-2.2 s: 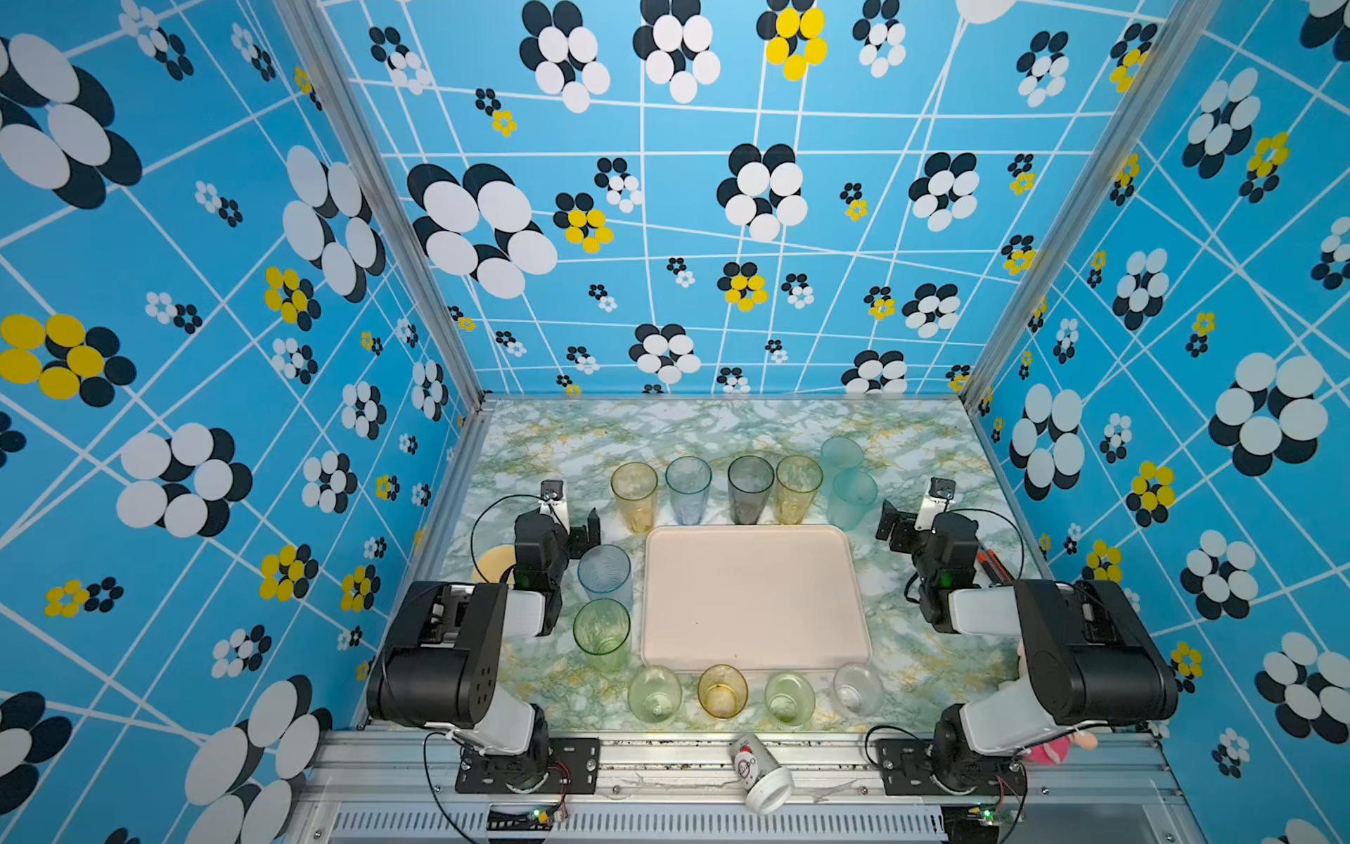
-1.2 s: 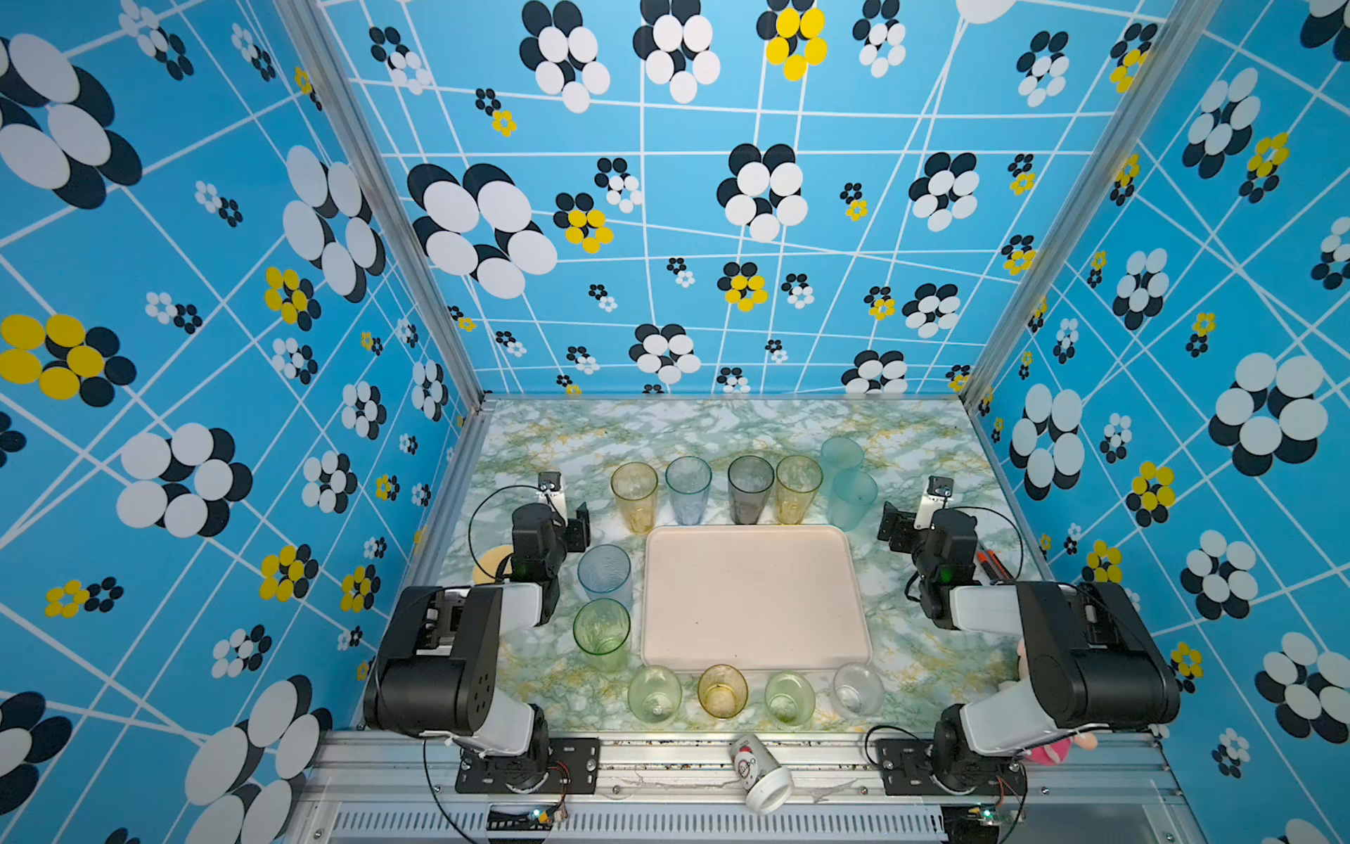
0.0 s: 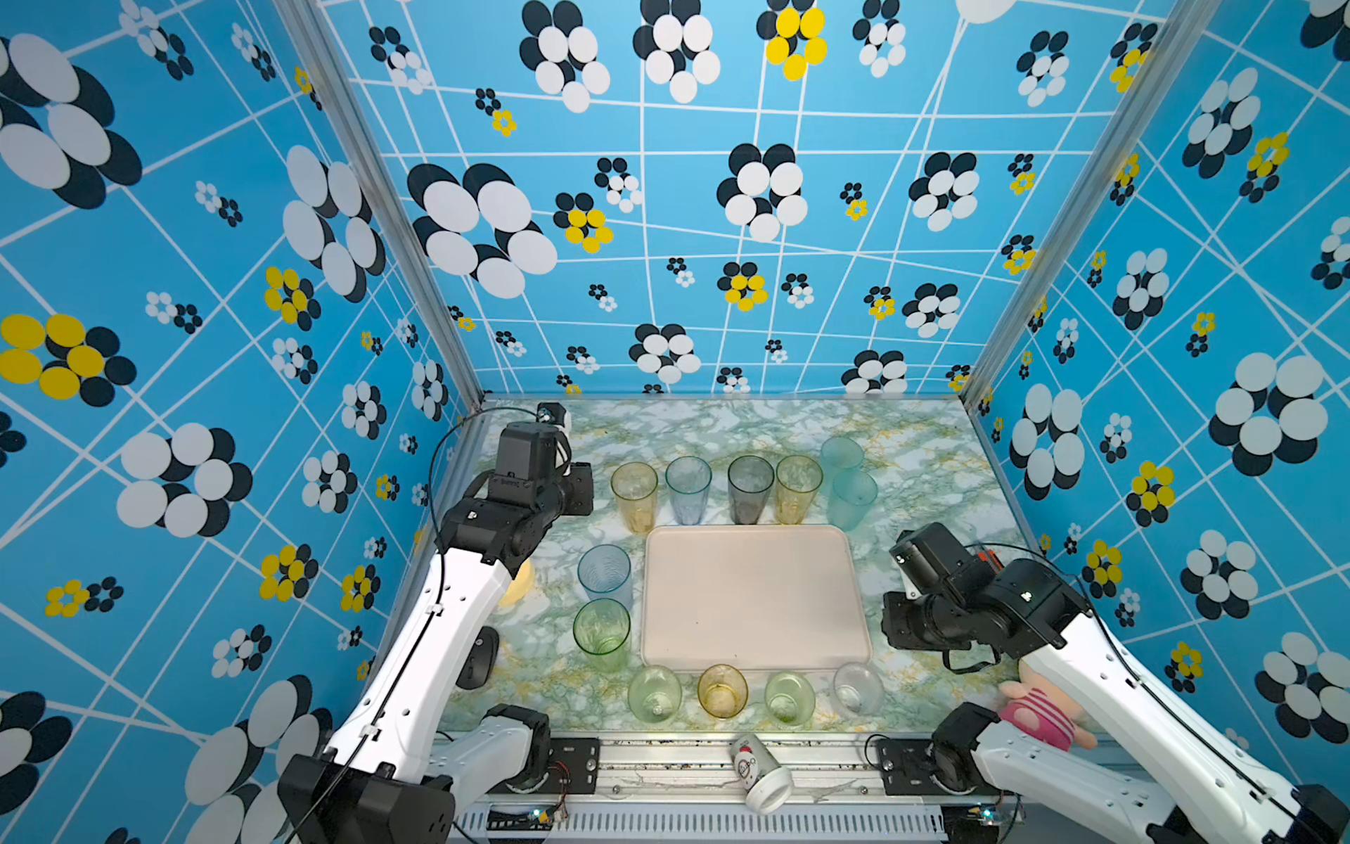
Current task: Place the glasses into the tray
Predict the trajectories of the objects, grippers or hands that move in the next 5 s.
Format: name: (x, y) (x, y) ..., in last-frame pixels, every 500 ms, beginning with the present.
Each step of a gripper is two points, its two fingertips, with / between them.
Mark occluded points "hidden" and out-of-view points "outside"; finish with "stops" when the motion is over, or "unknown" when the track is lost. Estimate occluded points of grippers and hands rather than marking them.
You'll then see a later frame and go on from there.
small clear glass: (856, 688) (856, 688) (856, 688) (853, 684) (839, 647) (768, 576) (690, 542) (671, 539) stops
robot's right gripper: (884, 627)/(899, 628) (884, 679)/(896, 681) (875, 682)/(886, 684) (874, 684)/(882, 685) (879, 675)/(880, 675) (791, 567)/(792, 567) (699, 526)/(700, 526) (687, 530)/(687, 529) (684, 532)/(685, 531) (684, 531)/(690, 529) (688, 535)/(699, 530)

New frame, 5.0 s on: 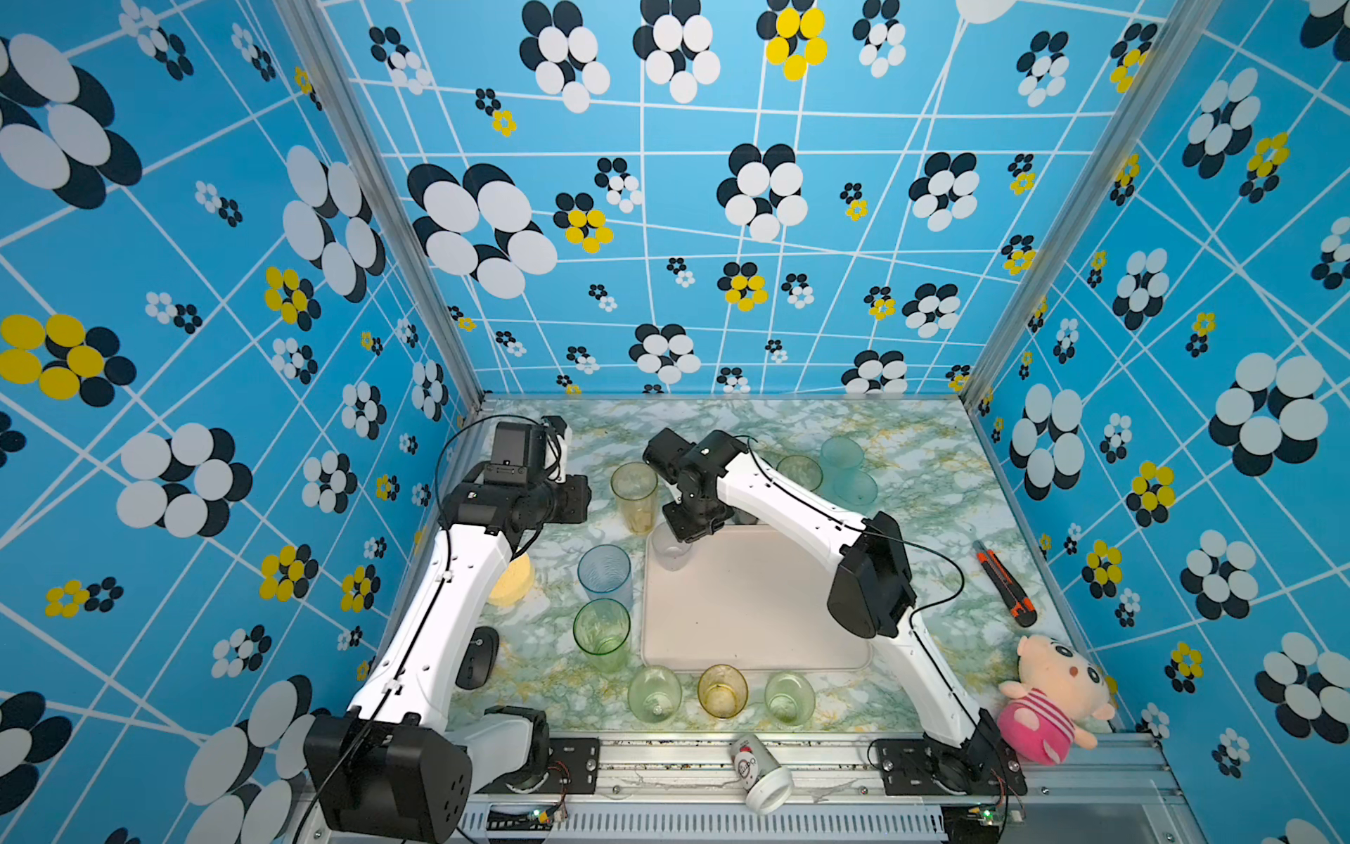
small pale green glass: (789, 698) (789, 698) (789, 698) (789, 698) (789, 698) (787, 688) (771, 640) (743, 576) (730, 554) stops
robot's left gripper: (562, 492)/(589, 492) (596, 501)/(620, 506) (605, 507)/(629, 512) stops
robot's right gripper: (688, 535)/(699, 530) (779, 572)/(793, 567) (821, 665)/(836, 661) (807, 683)/(821, 679) (809, 694)/(819, 692) (809, 693)/(811, 693) (797, 629)/(798, 629) (764, 571)/(766, 571) (741, 542)/(742, 542) stops

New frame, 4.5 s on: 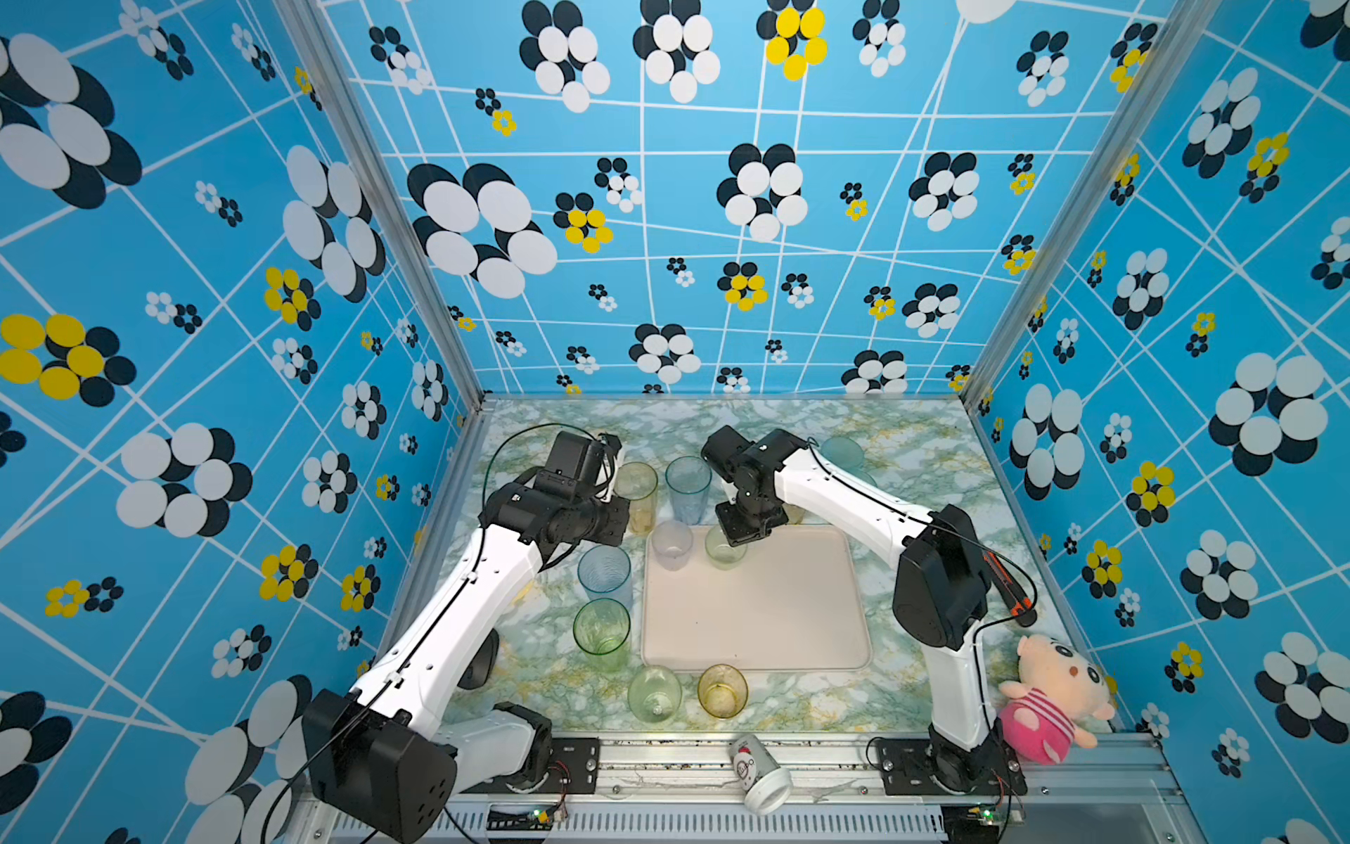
robot's left gripper: (602, 511)/(626, 517) (600, 512)/(624, 518) (601, 514)/(626, 520) (602, 515)/(626, 521) (602, 515)/(626, 521) (646, 536)/(661, 545) (703, 644)/(709, 654) (718, 657)/(724, 668) stops
robot's right gripper: (743, 539)/(744, 539) (739, 538)/(741, 537) (740, 536)/(744, 535) (737, 539)/(745, 536) (735, 535)/(746, 532) (776, 544)/(793, 539) (836, 577)/(858, 575) (848, 579)/(870, 577) (862, 580)/(885, 580) stops

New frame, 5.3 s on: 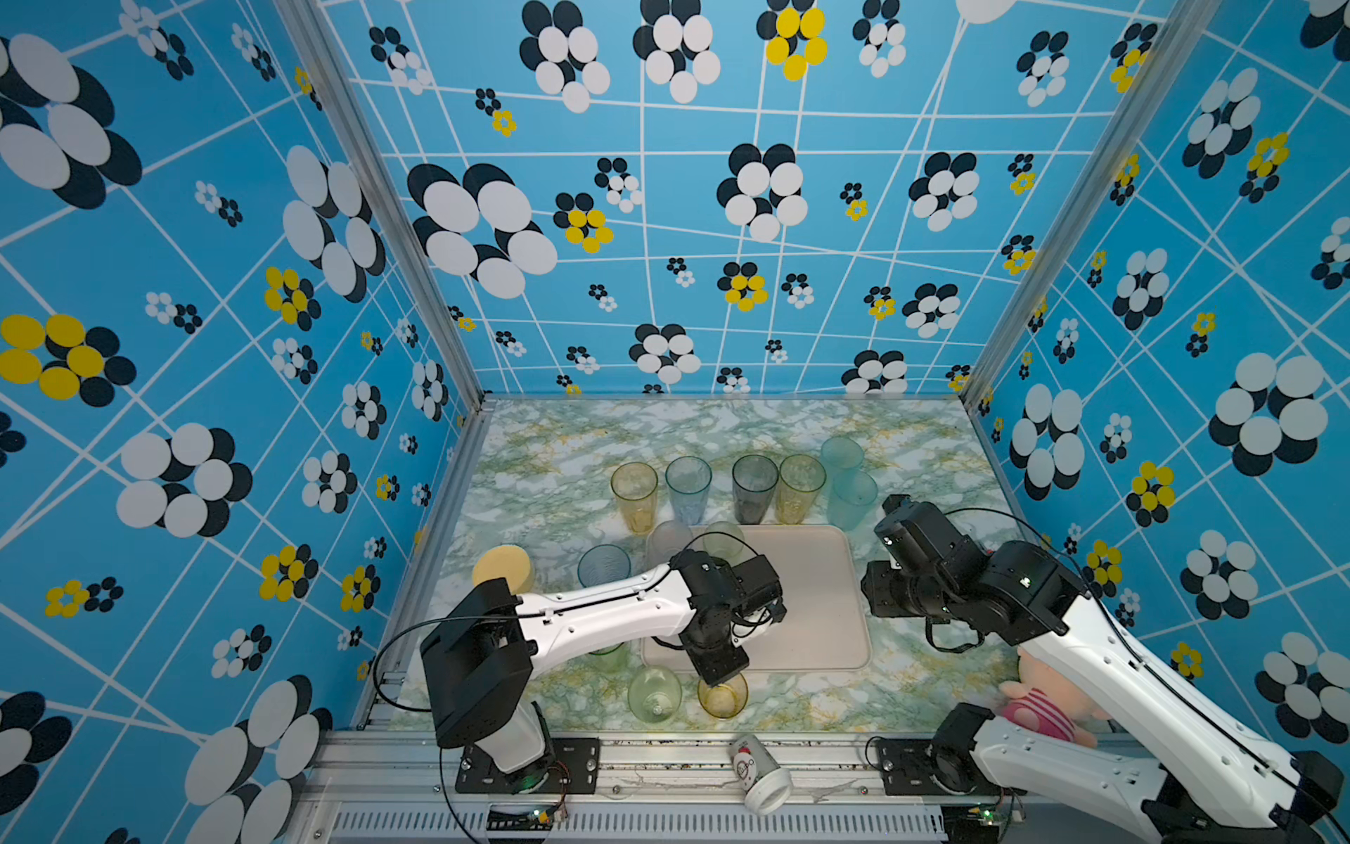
small amber glass: (721, 692) (728, 687) (743, 649) (759, 603) (775, 558) stops
robot's left gripper: (718, 663)/(722, 670) (718, 665)/(719, 667) (742, 597)/(743, 599) (763, 530)/(764, 531) (768, 525)/(769, 526) (769, 527)/(770, 529) (770, 524)/(772, 528) (770, 527)/(773, 534) (772, 526)/(775, 533) stops

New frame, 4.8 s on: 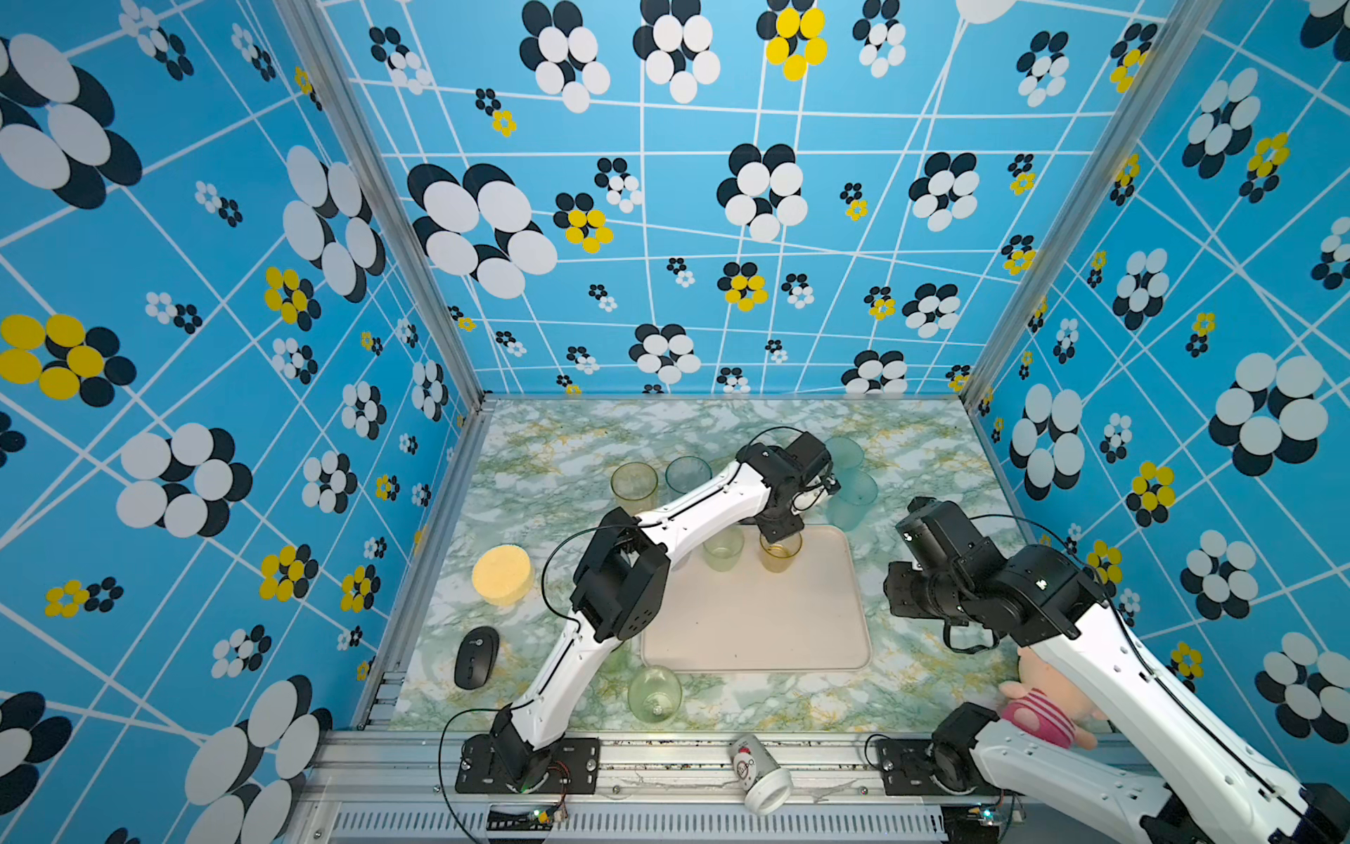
robot's left gripper: (772, 514)/(776, 521) (772, 513)/(776, 521) (774, 509)/(778, 517) (774, 512)/(778, 521) (746, 495)/(754, 504) (625, 487)/(639, 493) (604, 506)/(619, 510) (597, 513)/(613, 517) stops
robot's right gripper: (886, 587)/(912, 588) (886, 587)/(912, 588) (886, 587)/(912, 588) (884, 591)/(910, 593) (862, 599)/(886, 599) (761, 628)/(782, 619) (706, 653)/(727, 639) (693, 661)/(712, 649) (674, 669)/(691, 658) (668, 676)/(681, 666) (671, 679)/(681, 671)

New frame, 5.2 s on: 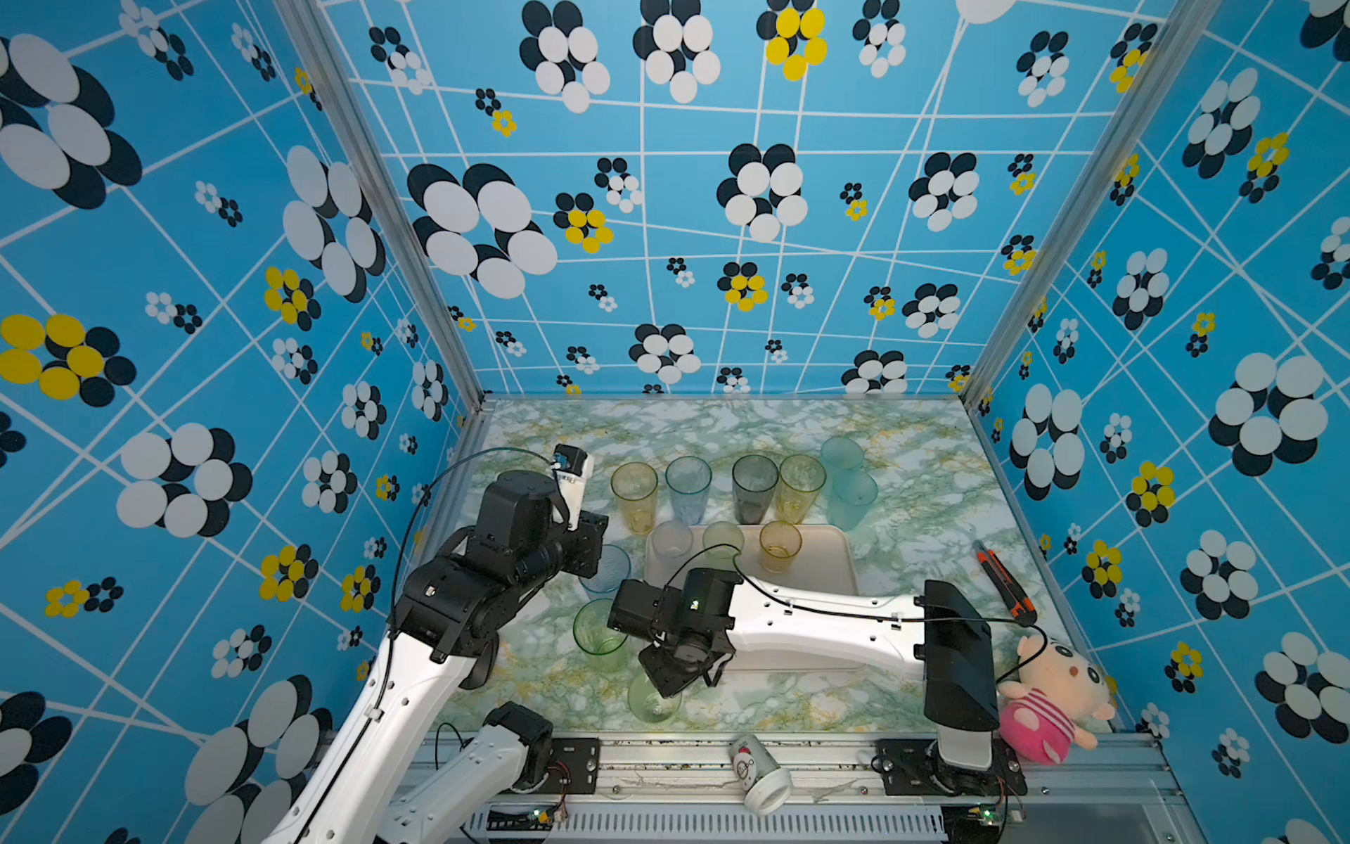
small pale green glass: (656, 694) (659, 688) (725, 639) (819, 578) (844, 553) (835, 548) (831, 540) stops
robot's left gripper: (589, 516)/(607, 521) (587, 516)/(604, 520) (597, 517)/(613, 521) (650, 521)/(663, 528) (688, 533)/(700, 542) (695, 530)/(707, 538) (699, 527)/(711, 536) (698, 524)/(709, 533) stops
robot's right gripper: (668, 679)/(677, 672) (675, 679)/(676, 678) (721, 641)/(722, 640) (863, 572)/(864, 572) (868, 548)/(869, 548) (859, 543)/(860, 543) (856, 534)/(857, 534) (855, 530)/(857, 530) (850, 528)/(862, 529) (858, 509)/(876, 511) (817, 599)/(822, 599)

